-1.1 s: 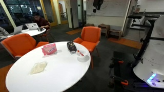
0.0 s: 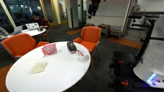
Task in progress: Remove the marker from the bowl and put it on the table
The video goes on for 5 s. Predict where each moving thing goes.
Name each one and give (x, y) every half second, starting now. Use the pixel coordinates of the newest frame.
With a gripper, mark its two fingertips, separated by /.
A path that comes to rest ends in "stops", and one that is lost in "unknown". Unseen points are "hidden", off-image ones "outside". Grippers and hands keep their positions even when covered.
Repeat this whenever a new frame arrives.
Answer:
red marker: (80, 53) (80, 53) (80, 53) (80, 53) (80, 53) (80, 53) (80, 53) (81, 53) (81, 52) (80, 51) (79, 49)
gripper: (93, 16)/(89, 18) (88, 23)/(85, 27) (87, 29)/(83, 33) (86, 38)/(83, 41) (84, 45)/(81, 48) (84, 49)/(82, 52) (82, 51)/(80, 54) (81, 52)/(80, 54) (81, 53)/(80, 53) (80, 49)/(79, 50) (79, 46)/(78, 47)

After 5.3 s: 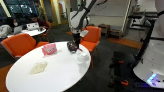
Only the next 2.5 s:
red marker: (78, 49) (78, 57) (81, 62) (82, 64) (81, 65) (80, 66)
gripper: (78, 48)/(77, 49) (78, 56)/(78, 57) (81, 62)/(81, 63) (82, 64)/(82, 65) (80, 64)/(80, 66) (74, 60)/(76, 64)

